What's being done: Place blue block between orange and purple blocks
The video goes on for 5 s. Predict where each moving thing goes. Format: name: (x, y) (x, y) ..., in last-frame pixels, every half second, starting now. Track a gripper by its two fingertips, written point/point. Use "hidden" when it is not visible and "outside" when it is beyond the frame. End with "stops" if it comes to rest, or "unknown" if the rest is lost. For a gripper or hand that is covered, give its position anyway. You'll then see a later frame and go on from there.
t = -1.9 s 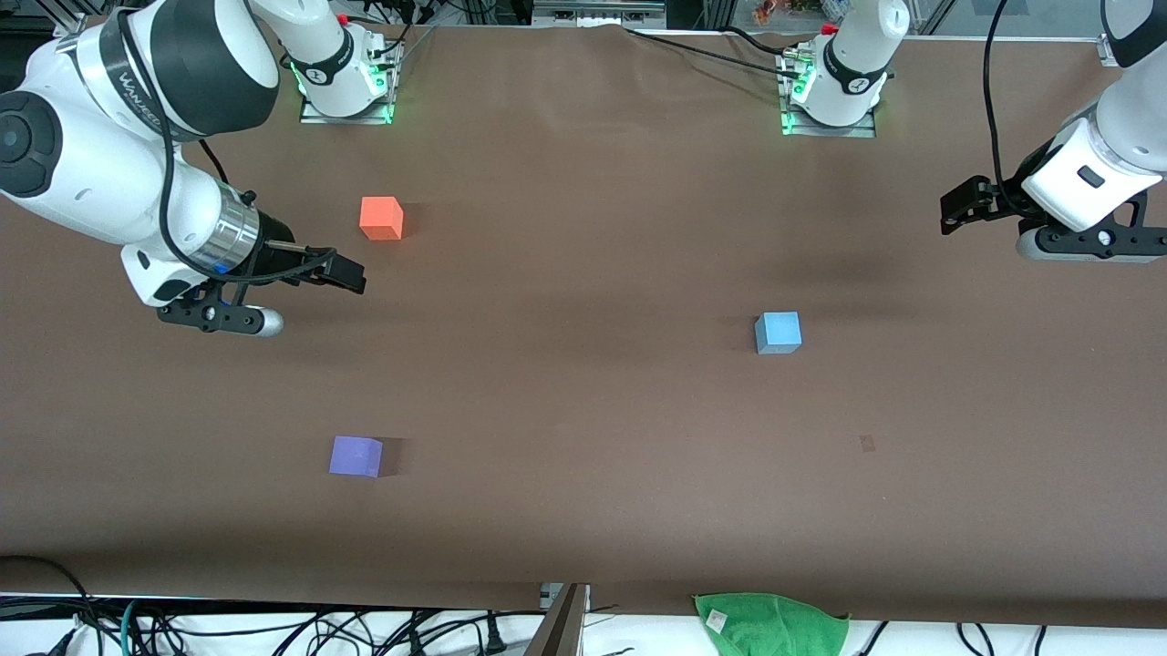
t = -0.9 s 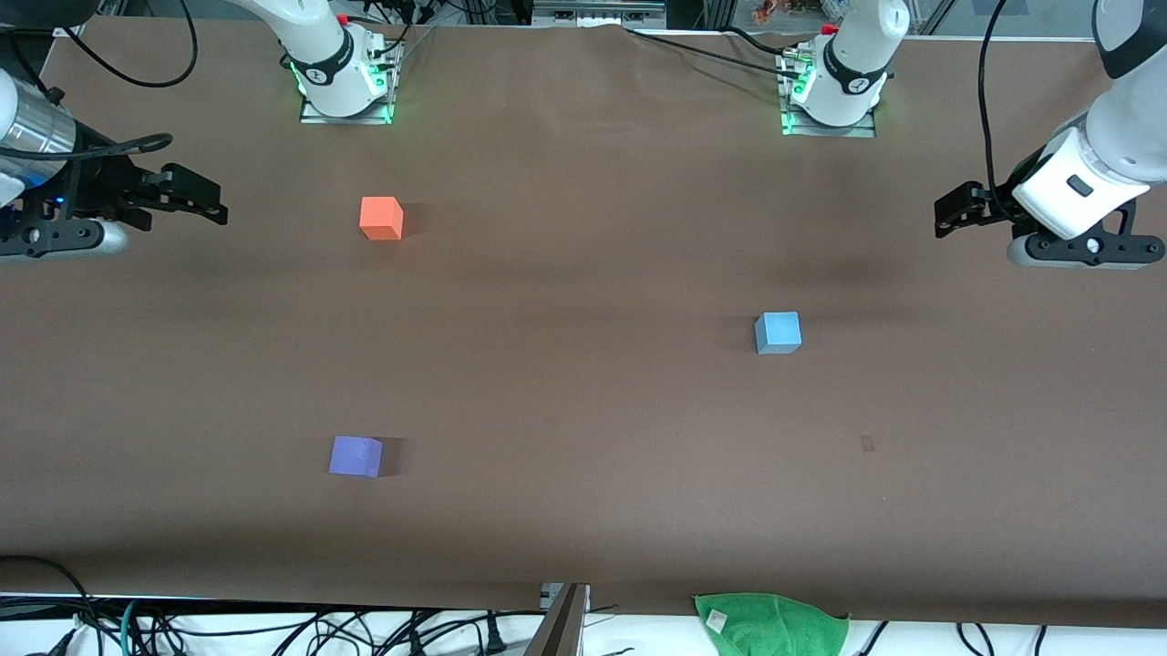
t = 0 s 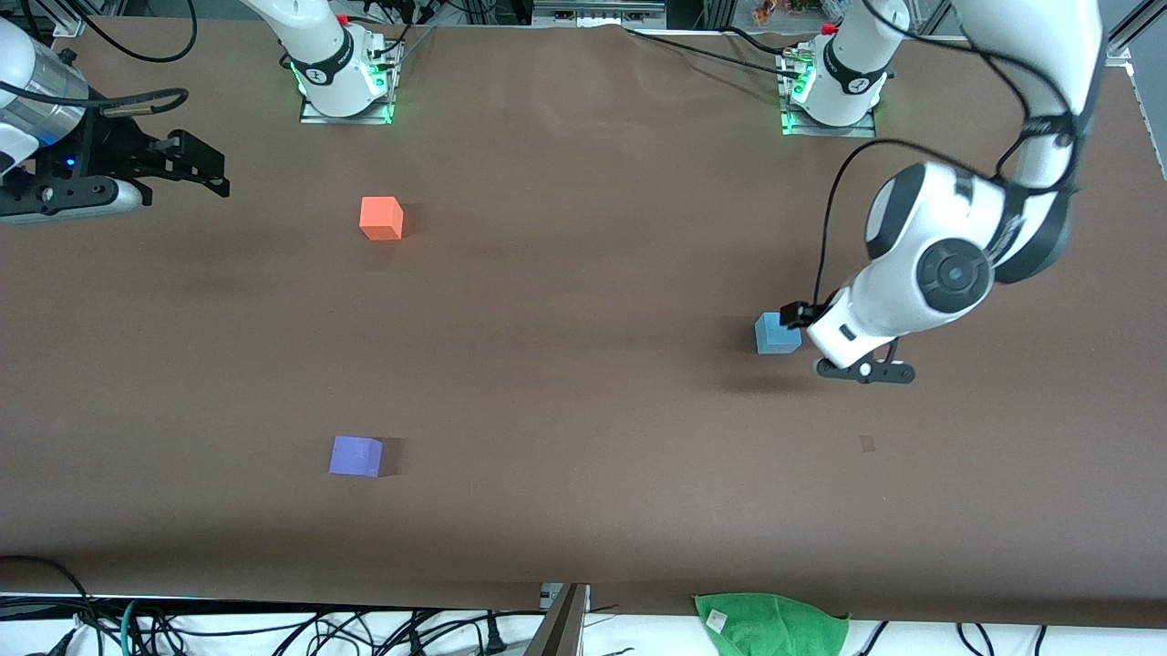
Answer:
light blue block: (779, 332) (779, 332) (779, 332) hidden hidden hidden hidden hidden (589, 297) stops
robot's left gripper: (792, 323)/(848, 327) (769, 336)/(818, 339) (754, 330)/(802, 332) (751, 331)/(798, 334) (757, 334)/(788, 336) (702, 320)/(736, 322) (589, 294)/(621, 293) (568, 294)/(609, 295) (601, 296)/(654, 294) (774, 254)/(841, 260) (923, 236)/(998, 238)
robot's right gripper: (154, 198)/(224, 191) (158, 204)/(228, 197) (163, 213)/(232, 205) (166, 217)/(235, 209) (167, 217)/(235, 210) (167, 221)/(235, 214) (169, 223)/(236, 217) (174, 230)/(241, 223) (201, 250)/(266, 243) (361, 285)/(421, 285) (536, 296)/(586, 304)

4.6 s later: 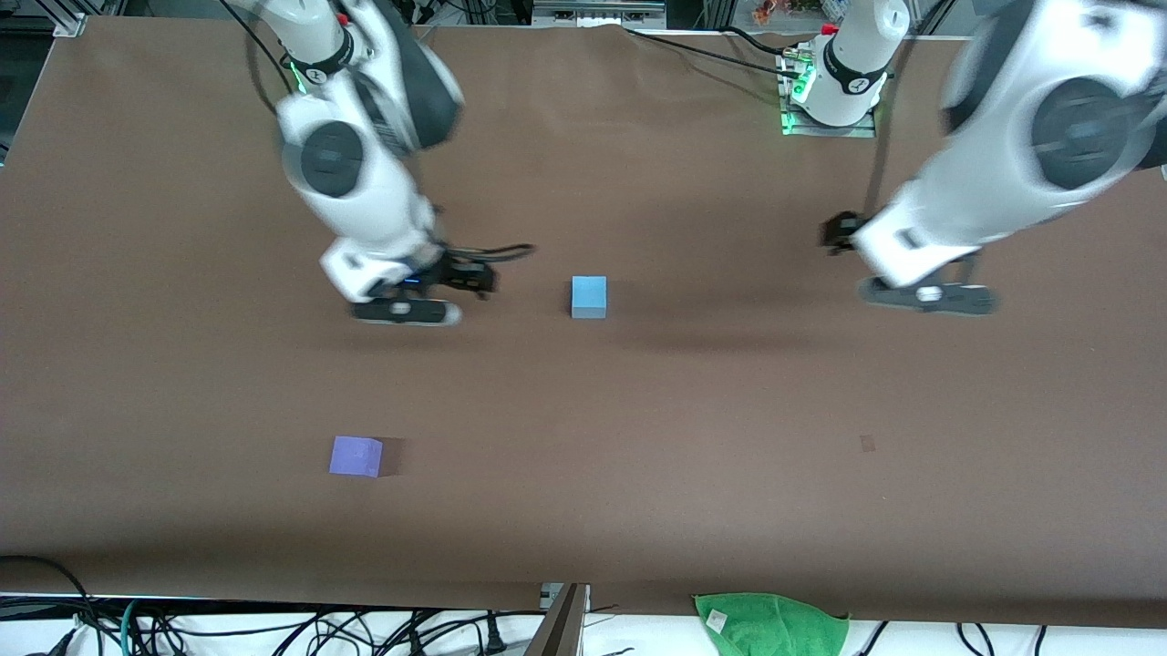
light blue block: (589, 297) (589, 297) (589, 298) (589, 299) hidden hidden hidden (384, 325) (375, 326) stops
robot's left gripper: (836, 248)/(906, 256) (938, 236)/(1012, 237) (953, 220)/(1026, 223) (951, 219)/(1023, 221) stops
robot's right gripper: (421, 291)/(478, 294) (553, 297)/(602, 305) (568, 296)/(615, 301) (571, 298)/(609, 301) (549, 317)/(580, 320) (435, 332)/(469, 333) (368, 322)/(400, 322) (362, 323)/(393, 324) (354, 330)/(384, 331) (337, 323)/(387, 326) (283, 276)/(343, 280)

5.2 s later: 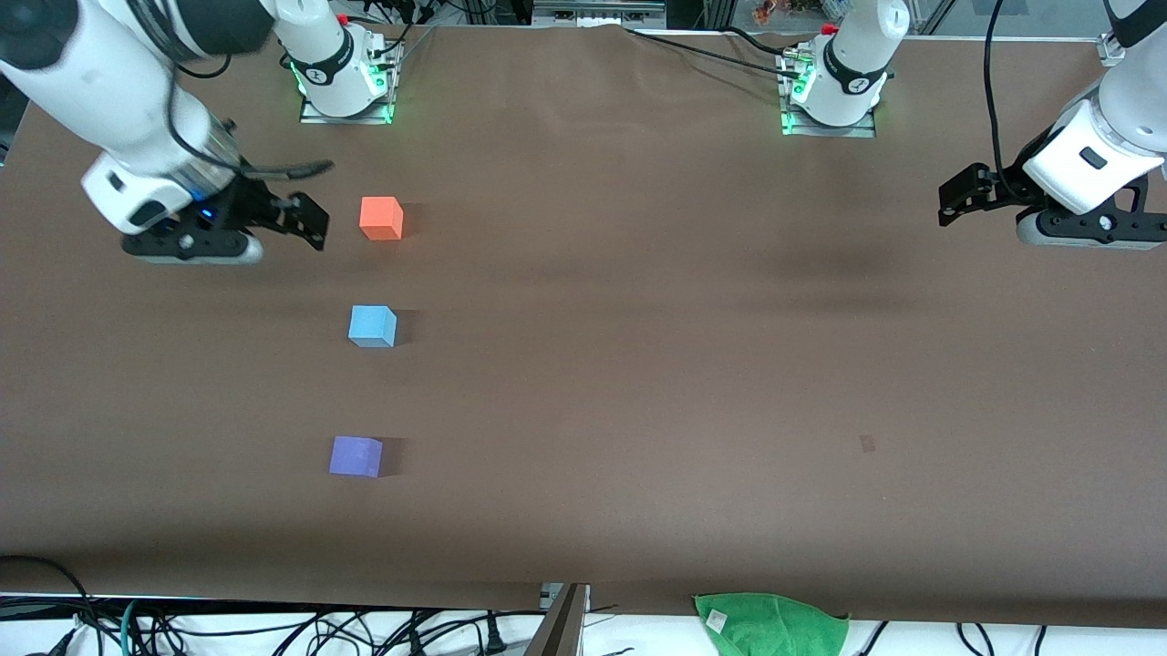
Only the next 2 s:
robot's right gripper: (252, 243)/(318, 244) (198, 230)/(267, 227) (168, 214)/(236, 213) stops

